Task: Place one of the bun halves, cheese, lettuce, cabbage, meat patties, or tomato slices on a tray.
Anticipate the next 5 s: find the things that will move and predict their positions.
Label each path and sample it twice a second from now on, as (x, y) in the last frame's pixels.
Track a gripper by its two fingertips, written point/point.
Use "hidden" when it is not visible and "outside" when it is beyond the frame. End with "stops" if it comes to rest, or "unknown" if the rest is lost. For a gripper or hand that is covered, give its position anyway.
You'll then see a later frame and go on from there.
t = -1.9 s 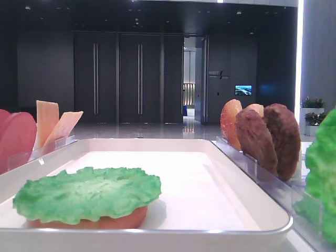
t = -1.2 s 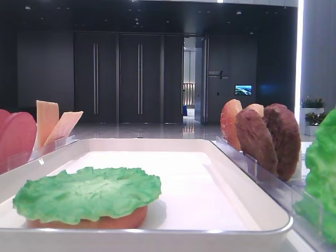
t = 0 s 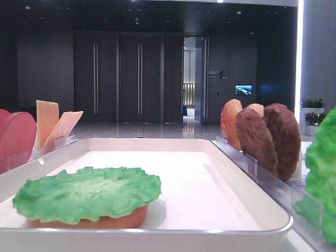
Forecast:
robot's left gripper: outside outside outside outside outside (2, 94)/(41, 91) (1, 106)/(41, 104) outside/(39, 129) (0, 134)/(37, 136) (17, 134)/(24, 134) (20, 134)/(25, 134)

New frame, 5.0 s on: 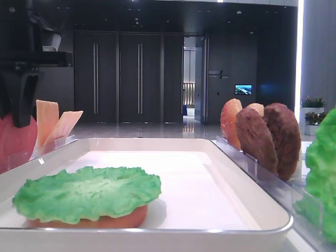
red tomato slice: (16, 143) (40, 99) (86, 81) (102, 89) (98, 115) (95, 140) (91, 153) (86, 159) (77, 165) (69, 182) (68, 186)
robot's left gripper: (20, 134)/(25, 134) (38, 89)/(43, 88) (89, 55)/(94, 51) (111, 84)/(116, 79) (107, 134)/(113, 129) (104, 137)/(110, 132) (88, 148)/(94, 143) (84, 152)/(90, 147) (65, 164)/(76, 156) (24, 178)/(47, 164) (46, 130)/(71, 114)

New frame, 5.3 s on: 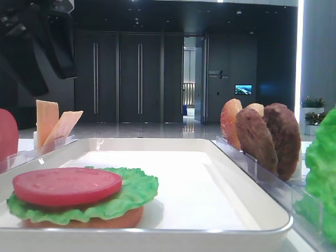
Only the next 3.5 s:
robot's left gripper: (45, 102)/(72, 88) outside outside stops

